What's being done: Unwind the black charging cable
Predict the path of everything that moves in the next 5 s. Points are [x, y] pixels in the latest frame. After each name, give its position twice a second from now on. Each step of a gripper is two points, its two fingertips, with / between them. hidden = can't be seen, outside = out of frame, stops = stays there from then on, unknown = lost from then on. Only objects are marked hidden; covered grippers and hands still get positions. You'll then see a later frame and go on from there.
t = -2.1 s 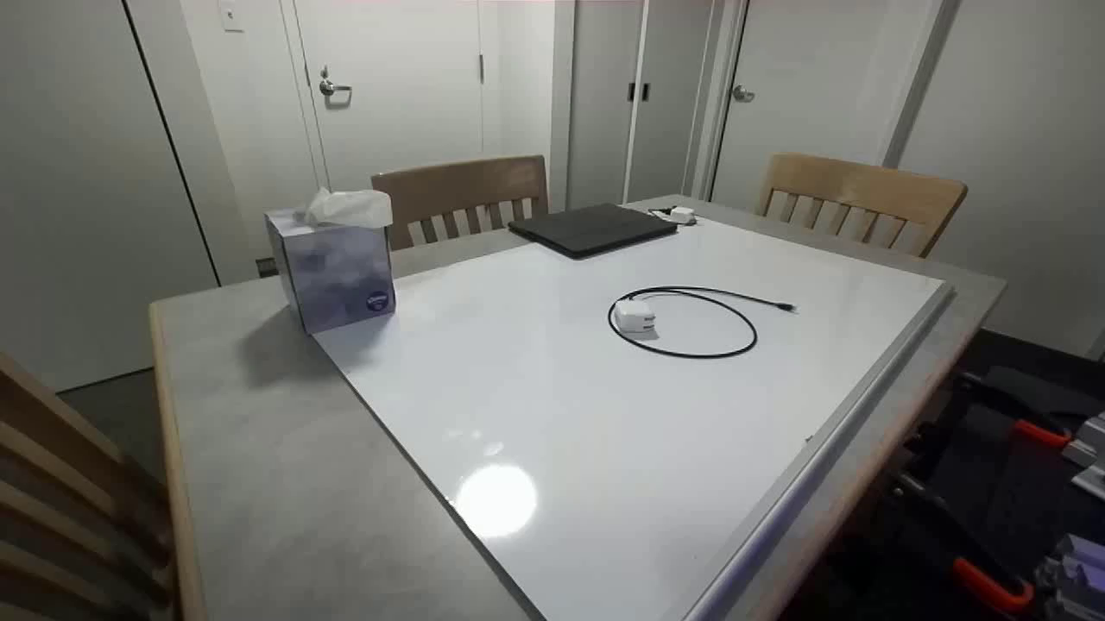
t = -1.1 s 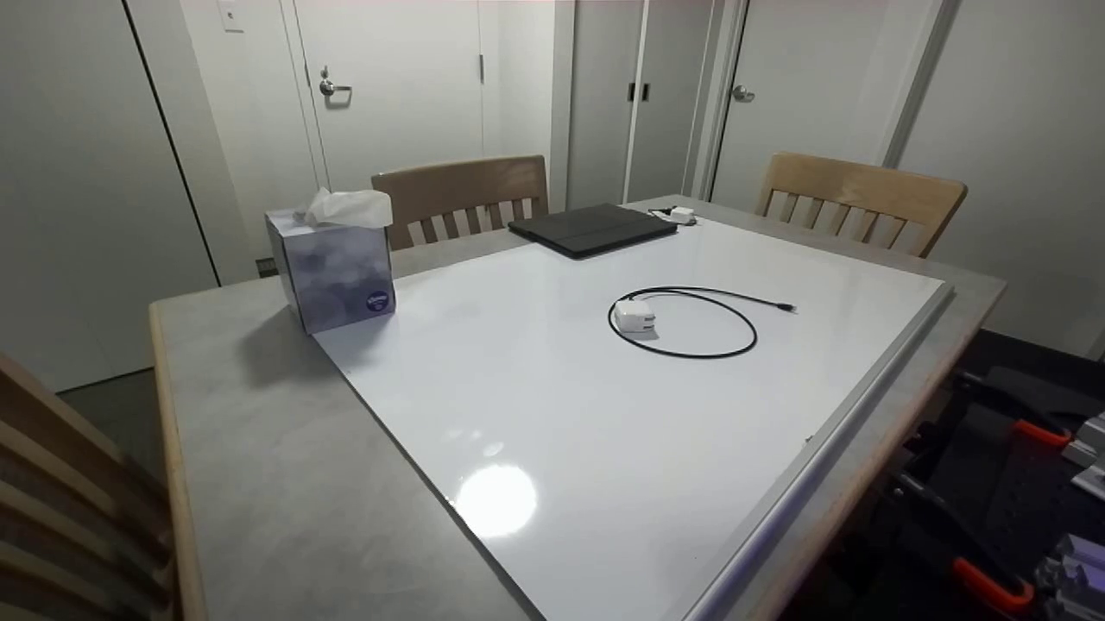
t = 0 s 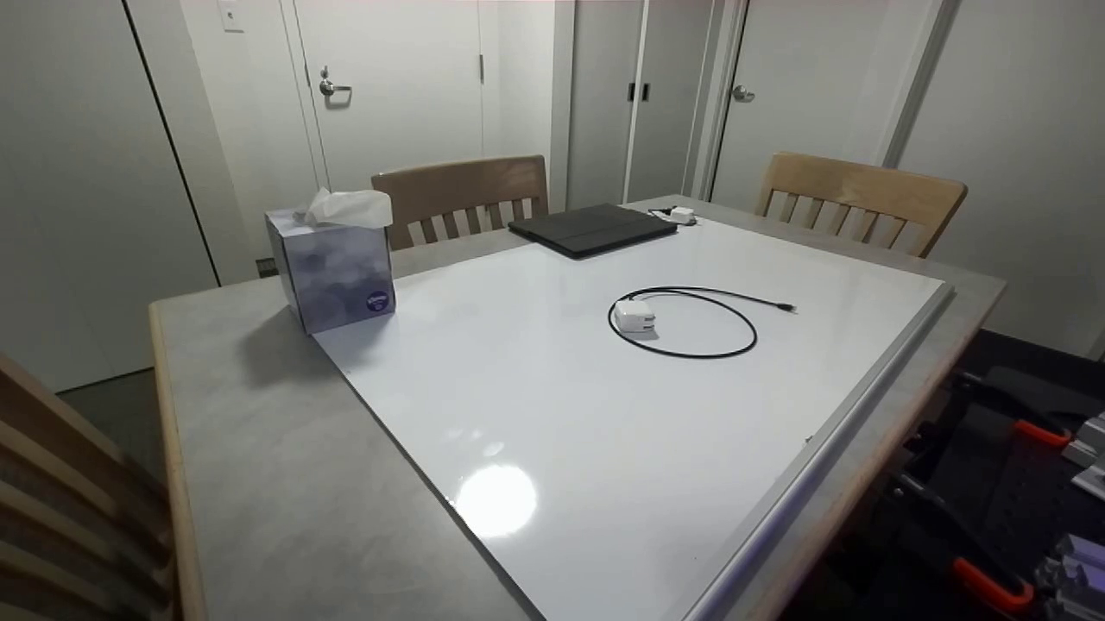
gripper: outside outside [871, 3]/outside [817, 63]/[800, 44] [793, 102]/[781, 89] [776, 139]/[769, 126] [778, 139]/[772, 126] [765, 149]/[764, 148] [786, 168]/[786, 165] [785, 169]/[785, 167] [795, 191]/[797, 190]

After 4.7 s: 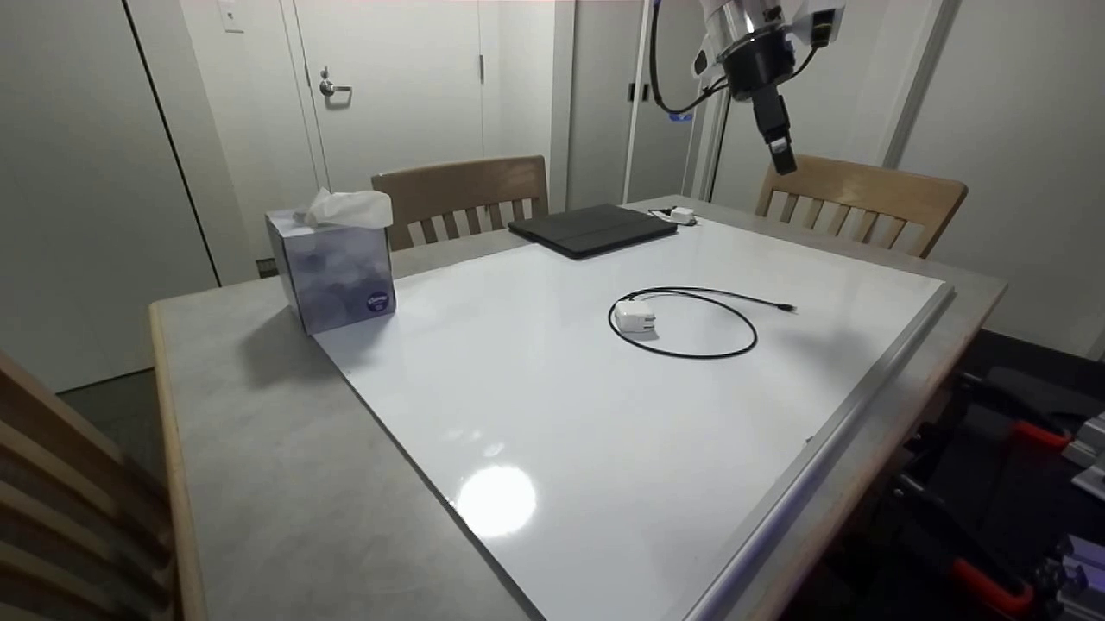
gripper: [788, 173]/[788, 171] [795, 206]/[798, 206] [757, 237]/[763, 250] [751, 231]/[753, 246] [761, 234]/[761, 252] [765, 251]/[767, 271] [763, 258]/[767, 279] [759, 259]/[764, 282] [750, 267]/[758, 292] [750, 276]/[758, 302] [753, 287]/[759, 313]

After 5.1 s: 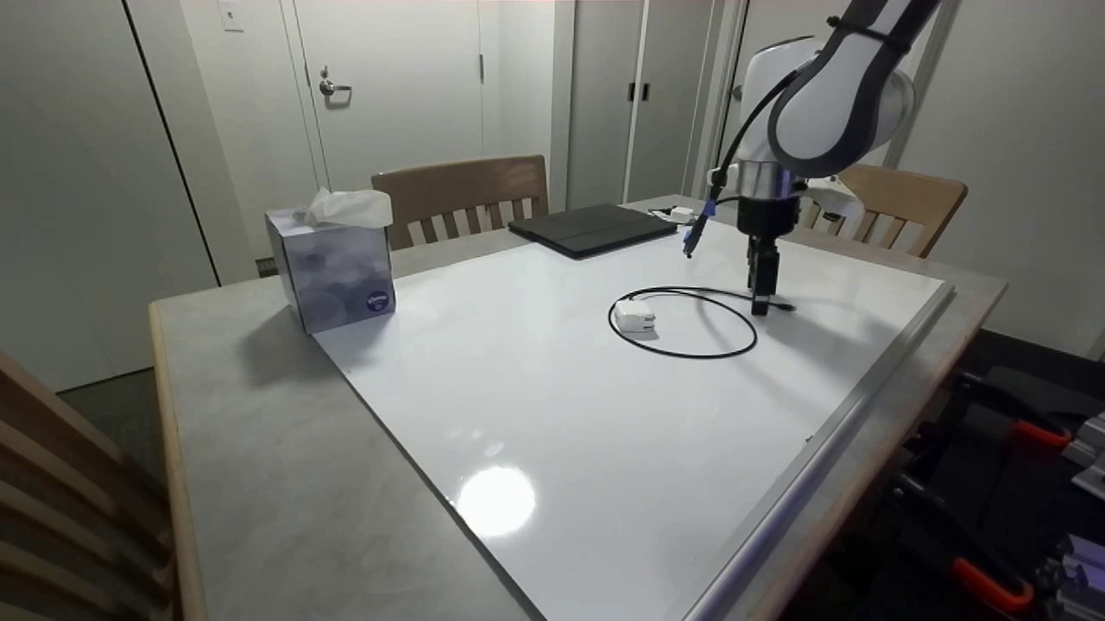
black charging cable: [696, 319] [696, 321] [693, 321] [689, 321] [685, 322] [681, 323] [677, 327] [674, 331] [671, 336] [668, 341] [665, 348]
gripper: [753, 288]/[759, 313] [753, 299]/[757, 312] [752, 304]/[752, 305] [740, 289]/[740, 290] [716, 272]/[717, 273] [716, 273]/[717, 274] [682, 275]/[683, 276] [652, 267]/[654, 268] [637, 263]/[639, 263] [585, 258]/[587, 259] [575, 265]/[577, 265]

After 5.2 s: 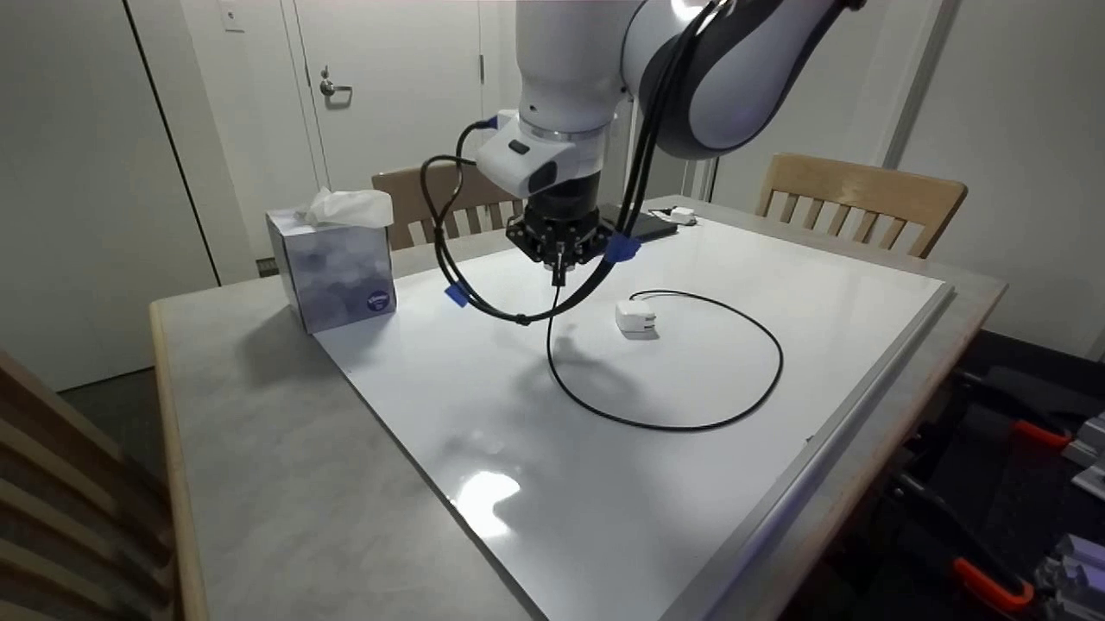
black charging cable: [663, 354] [659, 368] [653, 374] [641, 383] [633, 390] [613, 398] stops
gripper: [554, 281]/[556, 281] [522, 307]/[524, 307] [500, 314]/[502, 314] [465, 351]/[467, 350] [455, 373]/[457, 372] [408, 433]/[410, 431] [412, 425]/[424, 402] [418, 365]/[465, 322] [474, 332]/[539, 291] [475, 330]/[540, 290] [515, 295]/[581, 267]

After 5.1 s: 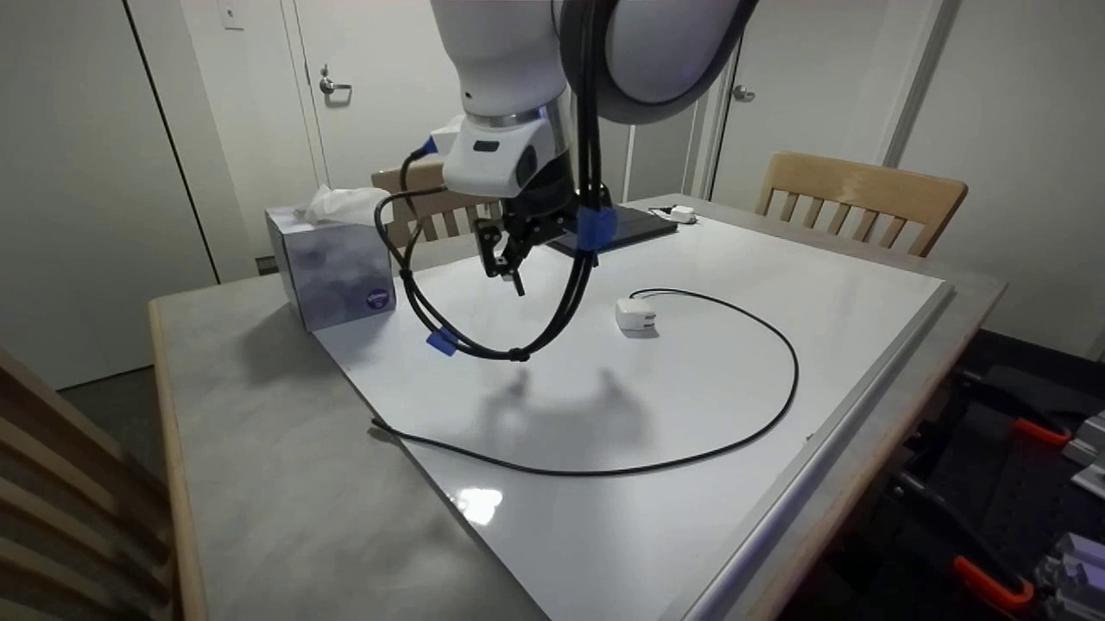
gripper: [520, 291]/[586, 264] [534, 280]/[600, 264] [540, 314]/[609, 310] [545, 339]/[616, 339] [565, 351]/[637, 348] [585, 342]/[650, 321] [585, 336]/[651, 316] [600, 324]/[667, 311] [603, 307]/[664, 301] [602, 324]/[665, 323] [601, 318]/[664, 321]

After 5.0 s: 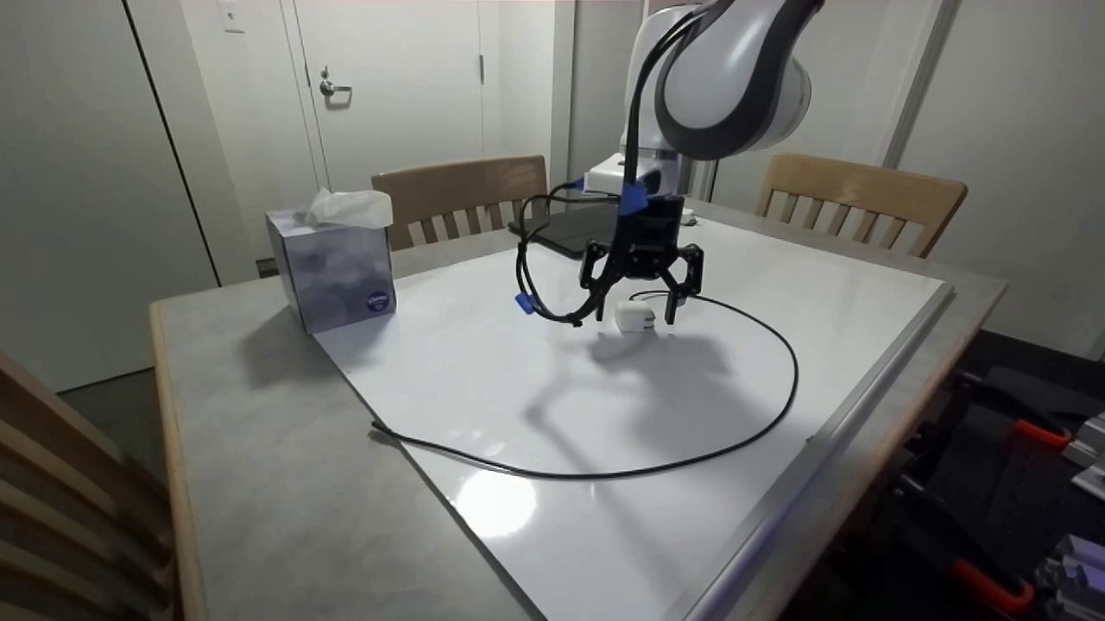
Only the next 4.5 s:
black charging cable: [608, 402] [608, 402] [611, 402] [614, 402] [619, 401] [625, 400] [627, 396] [627, 389] [627, 386] [621, 376]
white power adapter: [635, 316] [637, 316] [643, 316] [645, 314] [648, 307] [652, 298] [665, 276] [684, 249] [691, 241] [722, 227]
gripper: [601, 318]/[664, 321] [609, 316]/[670, 319] [626, 321]/[659, 322] [627, 319]/[661, 322] [629, 306]/[660, 314] [638, 298]/[666, 308] [650, 275]/[670, 289] [676, 244]/[685, 261] [679, 242]/[686, 258] [727, 218]/[723, 233]

